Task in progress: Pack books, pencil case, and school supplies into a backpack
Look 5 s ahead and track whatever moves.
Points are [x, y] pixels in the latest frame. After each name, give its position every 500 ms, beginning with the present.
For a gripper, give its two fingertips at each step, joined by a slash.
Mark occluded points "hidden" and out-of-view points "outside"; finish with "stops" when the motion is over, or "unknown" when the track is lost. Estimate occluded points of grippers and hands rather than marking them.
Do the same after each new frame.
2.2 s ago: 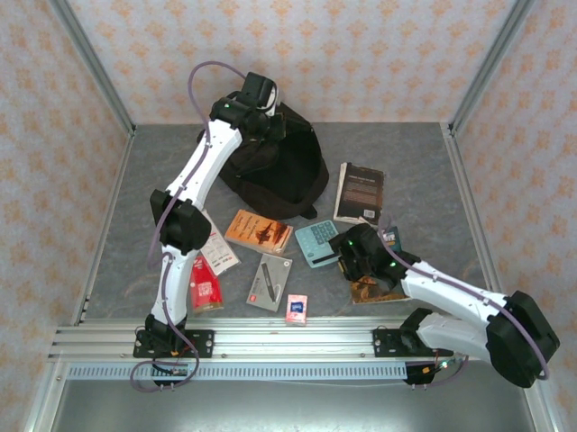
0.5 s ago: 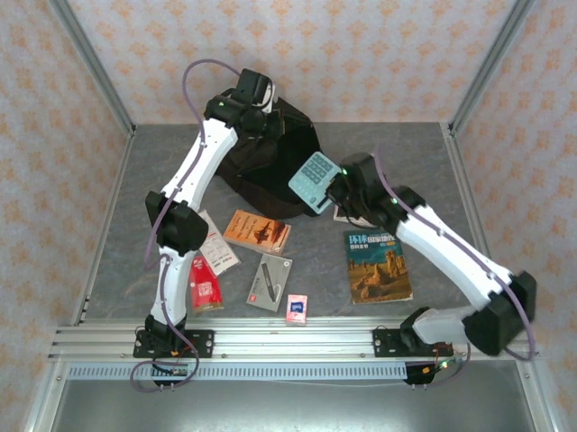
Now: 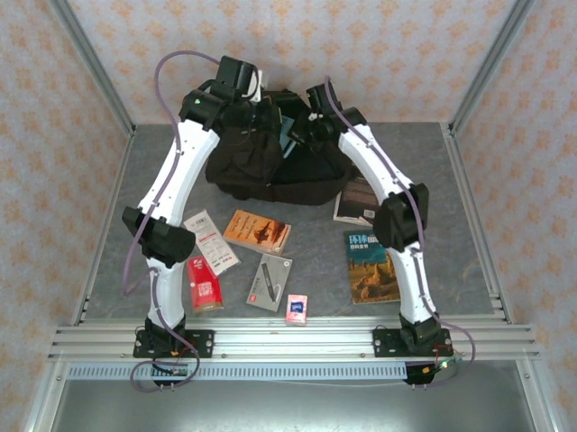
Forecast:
black backpack: [275, 153] [270, 166] [264, 165] stops
small pink packet: [297, 309] [297, 309] [297, 309] [297, 309] [296, 309] [299, 308] [308, 305] [322, 182] [288, 165] hidden hidden
robot's right gripper: [304, 131]/[306, 132] [296, 135]/[321, 144] [306, 219]/[339, 216] [285, 274]/[318, 266] [288, 290]/[317, 283] [282, 291]/[304, 286] [304, 285]/[320, 282] [331, 163]/[346, 169] [289, 137]/[314, 145] [310, 136]/[343, 144] [278, 238]/[312, 240]

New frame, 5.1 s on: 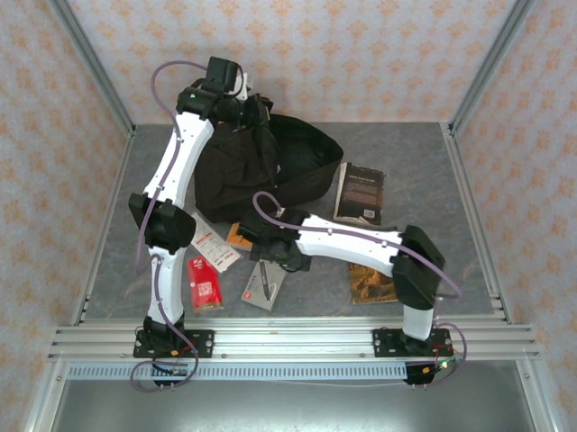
grey pen box: [266, 281] [266, 281] [266, 281] [269, 282] [269, 282] [269, 282] [278, 270] [312, 221] [299, 190] [285, 166] [273, 169]
robot's left gripper: [267, 119]/[268, 119] [263, 117]/[264, 117] [259, 116]/[260, 116] [260, 116]/[261, 115] [261, 117]/[261, 116] [261, 118]/[262, 117] [262, 118]/[262, 117] [279, 125]/[280, 125] [281, 124]/[282, 124] [277, 121]/[278, 120] [270, 119]/[270, 118]
robot's right gripper: [271, 239]/[305, 245] [263, 247]/[294, 259] [257, 252]/[288, 263] [259, 254]/[290, 264] [262, 256]/[294, 265] [260, 260]/[291, 269] [267, 259]/[291, 266] [342, 178]/[366, 195] [344, 129]/[365, 143] [288, 137]/[311, 157] [311, 138]/[340, 152]

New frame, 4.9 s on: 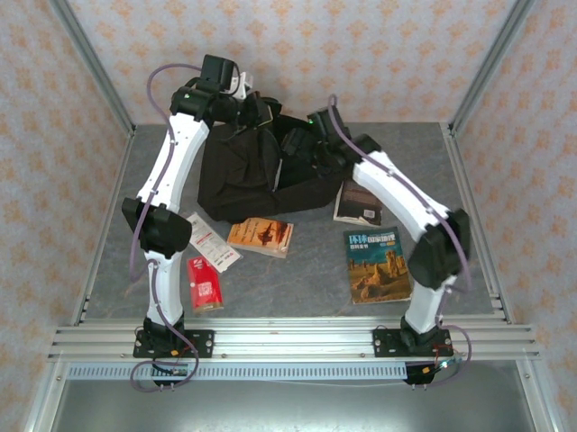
orange paperback book: [260, 236] [260, 236] [258, 234] [257, 233] [271, 232] [285, 231] [296, 229] [306, 227] [314, 225] [311, 229] [308, 245]
robot's left gripper: [271, 119]/[272, 119] [263, 115]/[263, 115] [269, 127]/[270, 127] [273, 130]/[274, 129] [273, 130]/[274, 130] [268, 142]/[283, 136] [272, 182]/[292, 175] [309, 196]/[321, 197] [307, 213]/[313, 215] [307, 212]/[309, 212] [304, 238]/[304, 241]
robot's right gripper: [303, 138]/[331, 154] [304, 224]/[327, 232] [278, 229]/[291, 240] [281, 226]/[288, 233] [282, 220]/[286, 224] [306, 218]/[308, 220] [331, 218]/[333, 219] [344, 212]/[346, 212] [353, 210]/[355, 210] [355, 188]/[388, 194] [334, 208]/[360, 204]

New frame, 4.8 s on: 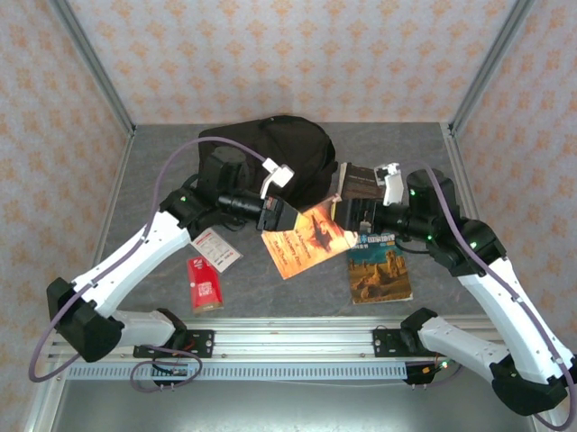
black backpack: [266, 167] [266, 167] [266, 167] [266, 167] [266, 167] [266, 167] [270, 170] [269, 185] [269, 188] [263, 182] [262, 180]
grey pen box: hidden hidden hidden hidden hidden hidden [283, 175] [278, 188] hidden hidden hidden
orange paperback book: [309, 237] [307, 257] [315, 247] [399, 212] [398, 216] [395, 216] [371, 194] [338, 176] [296, 184] [270, 184] hidden
robot's left gripper: [306, 223]/[307, 224] [303, 244]/[303, 246] [309, 228]/[313, 236] [301, 155]/[328, 160] [304, 151]/[329, 156] [313, 157]/[317, 158] [303, 139]/[304, 139] [282, 156]/[283, 156] [286, 155]/[287, 155] [285, 152]/[286, 152] [280, 146]/[281, 147]
robot's right gripper: [345, 196]/[377, 196] [329, 224]/[343, 219] [343, 227]/[346, 226] [425, 207]/[431, 210] [421, 211]/[427, 213] [417, 212]/[423, 214] [394, 192]/[400, 194] [371, 164]/[375, 168] [316, 176]/[318, 180] [262, 164]/[265, 170] [288, 164]/[309, 179]

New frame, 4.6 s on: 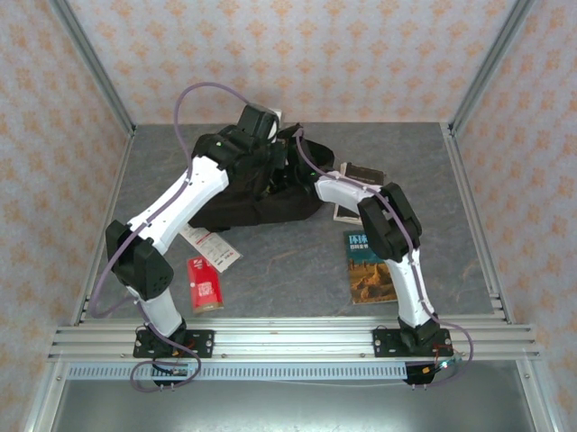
teal and orange geography book: [378, 266] [378, 266] [378, 266] [375, 264] [363, 258] [361, 255] [360, 248] [349, 239] [347, 237] [350, 232] [336, 195]
dark brown book: [360, 194] [360, 194] [360, 194] [359, 194] [358, 190] [357, 188] [356, 183] [355, 178] stops
robot's left gripper: [283, 151]/[284, 151] [283, 143]/[284, 144] [296, 156]/[314, 158] [308, 204]/[329, 209] [308, 249]/[325, 252] [313, 251]/[328, 252] [318, 250]/[331, 251] [324, 251]/[336, 251] [326, 251]/[334, 248] [344, 243]/[346, 242] [330, 223]/[332, 223]
robot's right gripper: [258, 161]/[267, 173] [299, 160]/[322, 175] [383, 203]/[414, 221] [393, 250]/[420, 270] [373, 246]/[395, 264] [379, 244]/[402, 261] [383, 240]/[409, 256] [379, 244]/[389, 251] [383, 248]/[383, 248] [381, 249]/[381, 249] [390, 221]/[410, 239]

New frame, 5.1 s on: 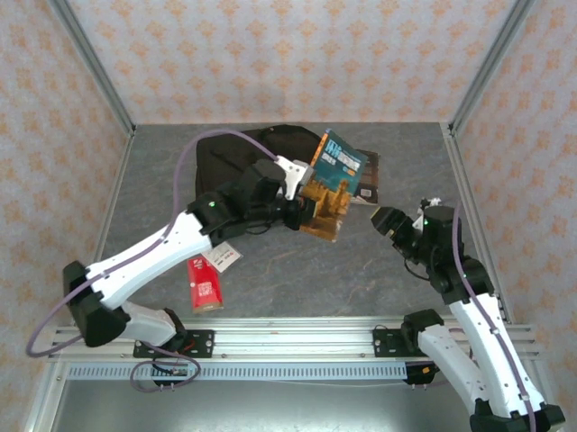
black backpack: [262, 175] [262, 175] [262, 175] [262, 175] [262, 175] [262, 175] [263, 176] [263, 178] [264, 180] [266, 196] [265, 197]
teal and orange geography book: [332, 185] [312, 189] [317, 208] [318, 215] [368, 183] [392, 213] [398, 232] [392, 228] [385, 224] [360, 192] [330, 196]
robot's left gripper: [314, 207]/[316, 208] [290, 208]/[291, 211] [291, 217]/[292, 220] [292, 222]/[293, 225] [293, 157]/[319, 183] [310, 149]/[338, 161] [317, 156]/[338, 162] [325, 165]/[325, 165] [313, 154]/[313, 154] [289, 161]/[289, 161] [281, 159]/[281, 159]
robot's right gripper: [391, 209]/[409, 226] [388, 167]/[390, 194] [365, 162]/[362, 187] [353, 189]/[354, 192] [416, 183]/[417, 185] [440, 211]/[443, 213] [437, 219]/[440, 221] [436, 219]/[438, 221] [422, 209]/[424, 211] [404, 175]/[406, 177] [372, 187]/[373, 189]

